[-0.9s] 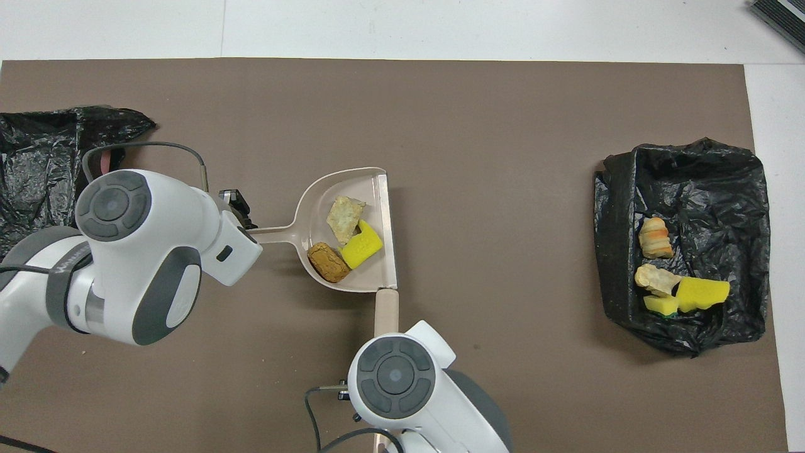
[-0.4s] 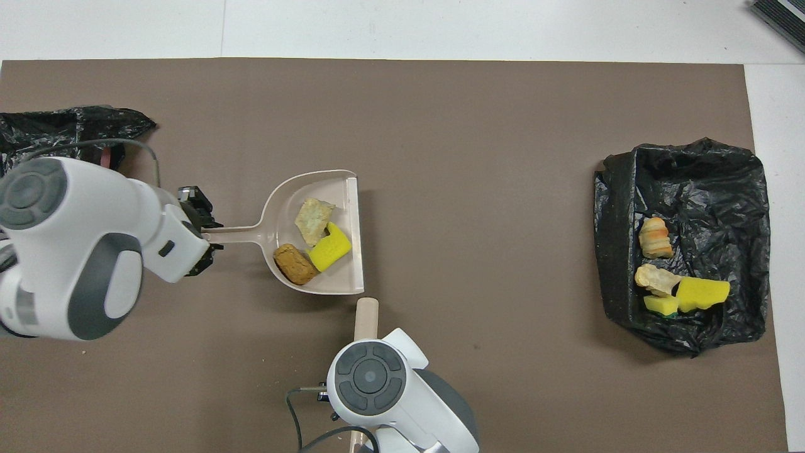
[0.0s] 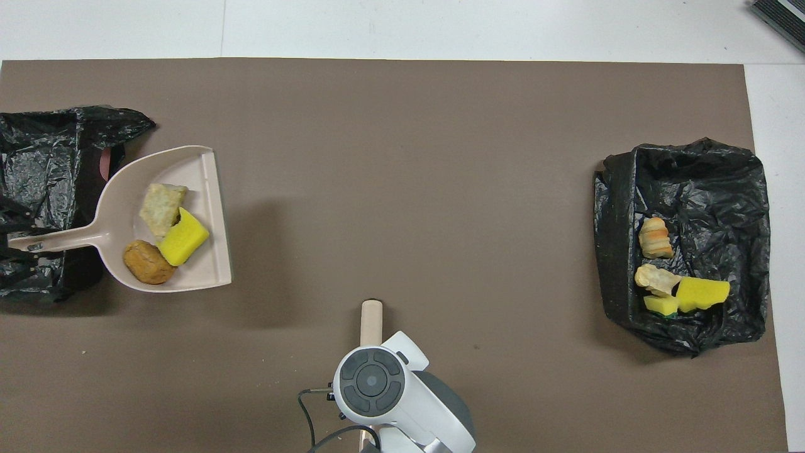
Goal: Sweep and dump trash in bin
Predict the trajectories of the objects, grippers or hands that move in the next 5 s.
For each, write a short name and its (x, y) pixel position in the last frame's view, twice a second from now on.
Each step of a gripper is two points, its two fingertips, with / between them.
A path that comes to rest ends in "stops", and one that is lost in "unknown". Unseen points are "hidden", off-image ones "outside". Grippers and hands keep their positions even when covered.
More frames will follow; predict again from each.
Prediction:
beige dustpan: (151, 221) (39, 208) (4, 207) (0, 210) hidden hidden (53, 161) (126, 142) (272, 146) (341, 156) (366, 163)
yellow sponge piece: (182, 238) (63, 226) hidden hidden (30, 248) (36, 259) stops
pale bread chunk: (162, 206) (34, 197) hidden hidden (1, 220) (11, 226) stops
brown nugget: (147, 262) (35, 255) hidden hidden hidden (1, 266) stops
robot's left gripper: (61, 248)/(59, 229) outside outside outside outside outside outside (146, 183)/(129, 171) (295, 197)/(277, 195) (378, 220)/(361, 221) (393, 225)/(367, 225)
robot's right gripper: (376, 390)/(362, 390) (389, 387)/(353, 386) (424, 319)/(375, 315) (551, 231)/(498, 228) (668, 221)/(605, 219) (731, 228)/(663, 223) (801, 222)/(727, 219) (798, 221)/(724, 218) stops

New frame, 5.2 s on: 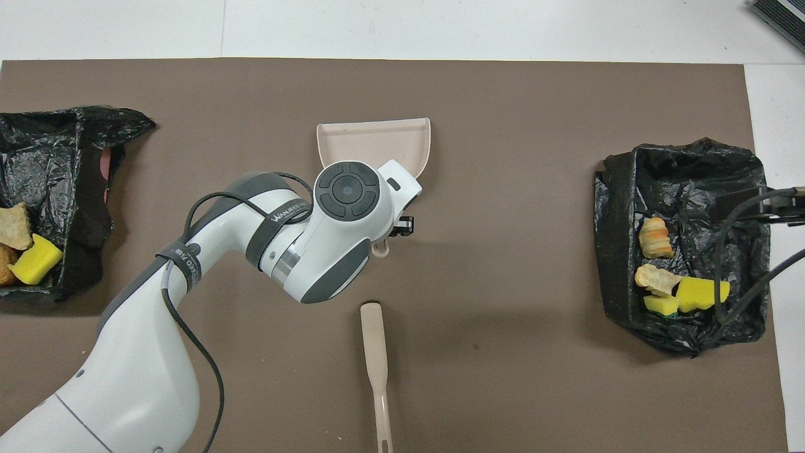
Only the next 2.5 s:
robot's left gripper: (393, 226)/(361, 225) (360, 227)/(309, 221) (264, 199)/(207, 193) (88, 213)/(13, 205) (38, 228)/outside (29, 222)/outside
robot's right gripper: (793, 222)/(720, 219) (794, 222)/(720, 219) (800, 217)/(725, 216) (801, 216)/(725, 216) (804, 216)/(728, 216) outside/(742, 216)

